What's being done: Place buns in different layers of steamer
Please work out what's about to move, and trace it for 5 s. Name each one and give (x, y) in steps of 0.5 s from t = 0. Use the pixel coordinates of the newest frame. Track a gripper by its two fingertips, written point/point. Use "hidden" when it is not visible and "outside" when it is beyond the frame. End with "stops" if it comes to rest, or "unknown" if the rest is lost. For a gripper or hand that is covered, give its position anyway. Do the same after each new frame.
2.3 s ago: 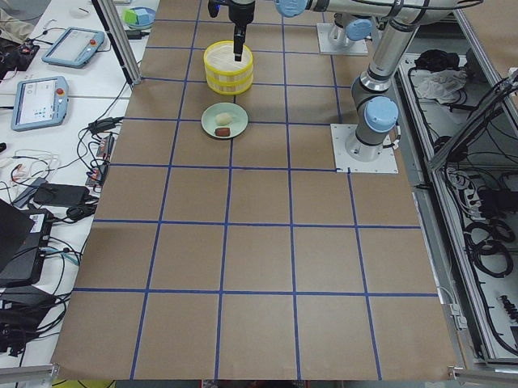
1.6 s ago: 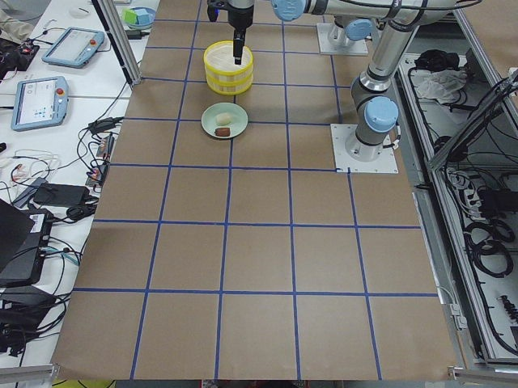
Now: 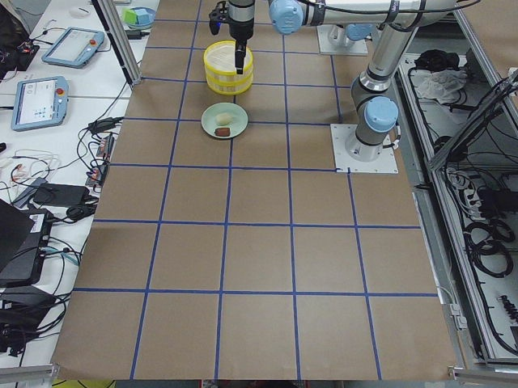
robot's left gripper: (240, 74)/(242, 58) (240, 75)/(242, 59) (240, 76)/(242, 60) (240, 79)/(242, 63) (232, 87)/(233, 72) (219, 102)/(218, 86) (215, 113)/(213, 97) (219, 121)/(216, 106) (221, 124)/(217, 109) (222, 123)/(219, 108) (223, 124)/(220, 112)
robot's right gripper: outside outside outside outside outside outside outside (232, 27)/(235, 15) (233, 39)/(236, 28) (229, 45)/(232, 36) (229, 47)/(232, 42)

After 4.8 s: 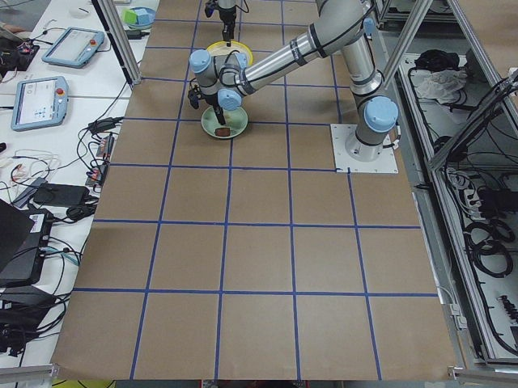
white bun: (223, 118) (220, 114) (216, 110) (217, 95) (220, 75) (223, 65) (226, 64) hidden hidden hidden hidden
yellow steamer layer: (228, 61) (231, 52) (234, 42) (243, 27) (255, 11) (261, 2) (261, 2) (261, 2) (258, 2) (250, 8) (233, 30)
robot's left gripper: (224, 124)/(220, 111) (220, 123)/(219, 117) (215, 115)/(215, 113) (213, 92)/(213, 90) (215, 72)/(215, 71) (224, 63)/(224, 62) (224, 64)/(223, 52) (222, 68)/(221, 51) (219, 74)/(217, 57) (209, 95)/(210, 79) (212, 112)/(215, 100)
robot's right gripper: (229, 47)/(232, 39) (231, 45)/(231, 43) (235, 33)/(235, 32) outside outside outside outside outside outside outside (228, 10)/(228, 9)

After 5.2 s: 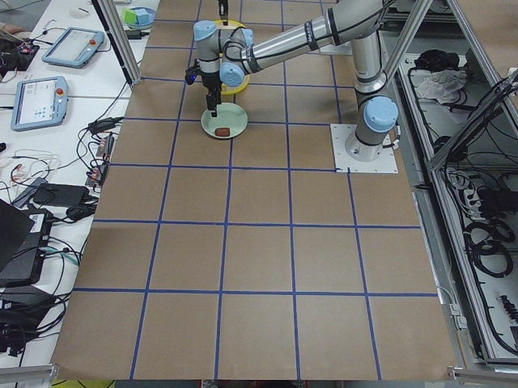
brown bun: (223, 132) (223, 132) (223, 132) (223, 132) (223, 132) (221, 131) (218, 129) (215, 120) (213, 110) (215, 97) (216, 83)
yellow steamer layer: (225, 40) (222, 51) (222, 56) (223, 59) (225, 60) stops
robot's left gripper: (215, 117)/(219, 105) (221, 125)/(225, 113) (222, 131)/(226, 119) (222, 134)/(226, 122) (223, 136)/(227, 124) (223, 136)/(224, 130) (219, 132)/(220, 130) (213, 122)/(213, 121) (215, 111)/(215, 110) (217, 102)/(217, 100) (219, 94)/(219, 92)
robot's right gripper: (226, 26)/(226, 25) (224, 37)/(224, 36) (222, 41)/(222, 40) (224, 44)/(224, 43) (226, 45)/(227, 44) (227, 43)/(227, 42) (227, 43)/(227, 42) (226, 44)/(226, 43) (227, 45)/(227, 44) (228, 45)/(228, 44) (229, 39)/(229, 32)

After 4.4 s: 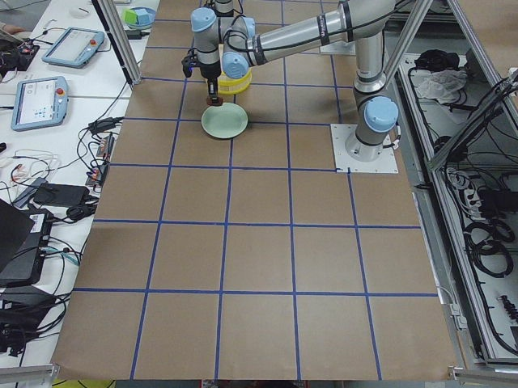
brown bun: (215, 101) (216, 86) (217, 71) (218, 57) (225, 56) (233, 57) (240, 58) stops
robot's left gripper: (216, 103)/(216, 102) (218, 96)/(218, 94) (219, 84)/(219, 82) (219, 61)/(219, 60) (221, 47)/(221, 45) (222, 49)/(222, 40) (222, 52)/(222, 33) (217, 60)/(219, 42) (222, 67)/(223, 51) (235, 65)/(235, 50) (237, 65)/(237, 50)
robot's right gripper: (228, 45)/(228, 44) (228, 43)/(228, 39) (236, 15)/(238, 3) outside outside outside outside outside outside outside outside

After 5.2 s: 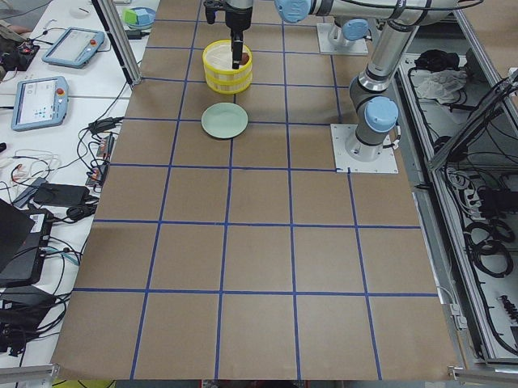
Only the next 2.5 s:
robot's left gripper: (235, 69)/(234, 53) (237, 65)/(237, 49) (238, 61)/(240, 46) stops
robot's right gripper: outside (234, 15)/(237, 2) (234, 38)/(240, 25) (232, 33)/(236, 20) outside outside

